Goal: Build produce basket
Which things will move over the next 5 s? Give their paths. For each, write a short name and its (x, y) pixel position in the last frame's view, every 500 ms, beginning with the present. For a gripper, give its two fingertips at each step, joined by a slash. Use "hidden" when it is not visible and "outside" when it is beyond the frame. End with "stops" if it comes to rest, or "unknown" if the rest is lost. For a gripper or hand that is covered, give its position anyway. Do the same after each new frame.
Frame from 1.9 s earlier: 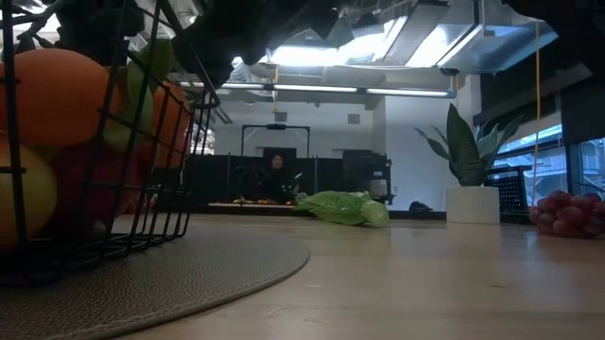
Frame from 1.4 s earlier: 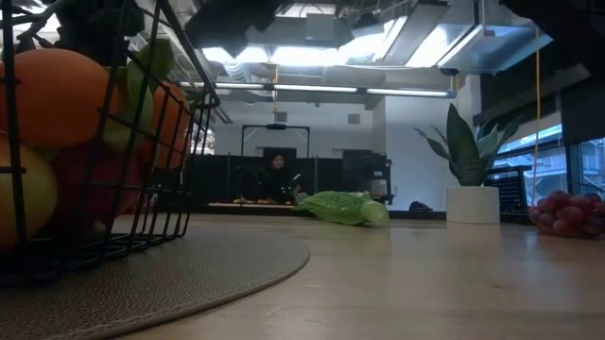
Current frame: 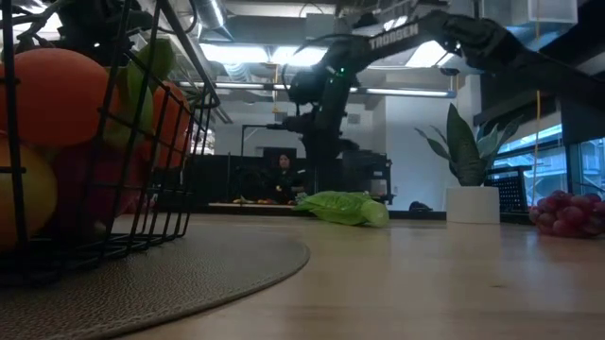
green lettuce: (342, 208) (342, 208) (342, 208) (340, 200) (302, 150) (232, 26) hidden hidden hidden (74, 19) (74, 20)
robot's left gripper: (120, 98)/(126, 96) (120, 98)/(126, 96) (121, 98)/(126, 96) (120, 98)/(126, 96) (122, 97)/(127, 95) (118, 82)/(121, 81) (109, 68)/(109, 67) stops
robot's right gripper: (308, 173)/(315, 175) (311, 201)/(317, 202) (312, 208)/(313, 208) (299, 170)/(299, 170) (285, 95)/(285, 95) outside outside outside outside outside outside

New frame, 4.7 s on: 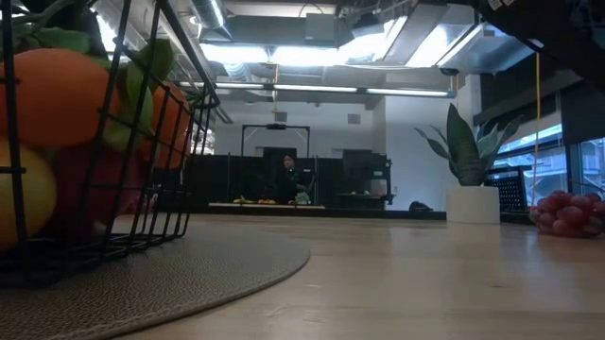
green lettuce: (74, 19) (74, 20) (74, 21) (74, 23) (75, 26) (77, 30) (78, 32) (78, 33) (75, 34) (70, 34) (70, 45)
robot's left gripper: (109, 68)/(109, 68) (109, 68)/(109, 68) (105, 68)/(105, 68) (97, 3)/(97, 3) outside outside (82, 25)/(82, 25) (69, 42)/(69, 42) (69, 42)/(69, 42) (71, 47)/(71, 47) (79, 52)/(79, 52)
robot's right gripper: outside outside outside outside outside outside outside outside (106, 11)/(110, 16) outside outside

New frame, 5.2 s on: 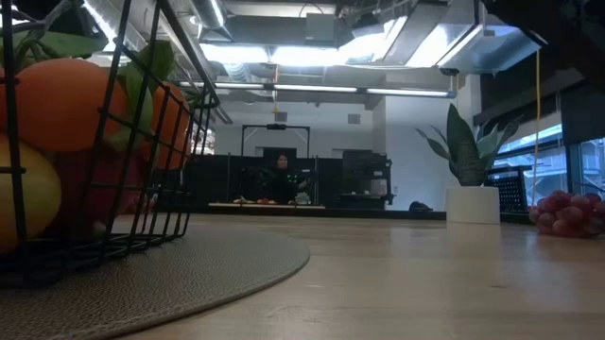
red grape bunch: (570, 214) (570, 214) (570, 214) (570, 214) (570, 214) (570, 214) (575, 216) (580, 217) (495, 199) hidden hidden
robot's left gripper: (89, 58)/(89, 58) (128, 34)/(128, 34) (125, 41)/(125, 41) (125, 41)/(125, 41) (126, 46)/(126, 46) (133, 55)/(133, 55) stops
robot's right gripper: outside outside outside/(314, 14) (401, 3)/(394, 20) (506, 94)/(512, 96) (535, 181)/(544, 176) (558, 211)/(568, 205) (571, 218)/(572, 217) (483, 179)/(483, 179) (362, 55)/(362, 55) outside

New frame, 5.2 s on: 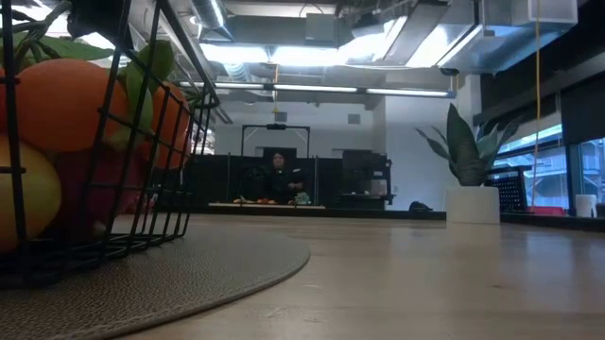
robot's left gripper: (134, 56)/(134, 56) (134, 56)/(134, 56) (134, 56)/(134, 56) (134, 56)/(134, 56) (134, 56)/(134, 56) (122, 64)/(122, 64) (108, 74)/(108, 74) (105, 87)/(111, 87) (113, 124)/(123, 126) (124, 166)/(133, 168) (120, 183)/(128, 187)
robot's right gripper: outside outside outside outside outside outside outside outside (285, 2)/(285, 2) (304, 23)/(304, 24) (309, 31)/(309, 32)

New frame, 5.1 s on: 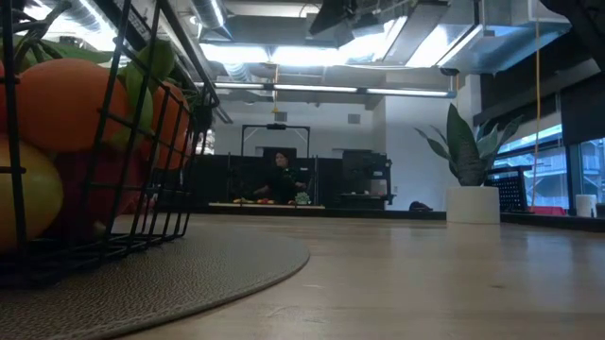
red grape bunch: (135, 202) (135, 202) (135, 201) hidden hidden (93, 9) hidden hidden hidden hidden hidden
robot's left gripper: (118, 187)/(127, 190) (117, 191)/(124, 195) (123, 189)/(123, 189) (118, 136)/(118, 136) (92, 90)/(92, 90) (64, 25)/(64, 25) outside outside outside outside outside
robot's right gripper: (310, 33)/(310, 33) (312, 35)/(312, 35) (313, 36)/(313, 36) (316, 39)/(316, 39) (316, 38)/(316, 38) (315, 39)/(315, 39) (311, 36)/(311, 36) (320, 8)/(320, 8) (320, 7)/(320, 7) (318, 11)/(318, 11) outside

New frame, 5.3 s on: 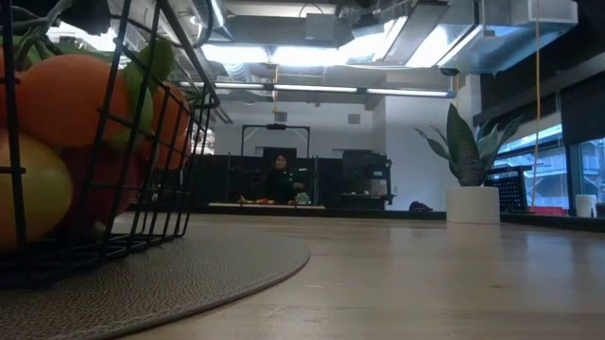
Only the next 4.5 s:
green lettuce: (78, 59) (87, 61) (95, 64) stops
robot's left gripper: outside (129, 44)/(124, 33) (154, 15)/(148, 3) outside outside outside outside outside outside outside
robot's right gripper: outside outside outside outside outside outside outside outside outside (456, 28)/(456, 28)

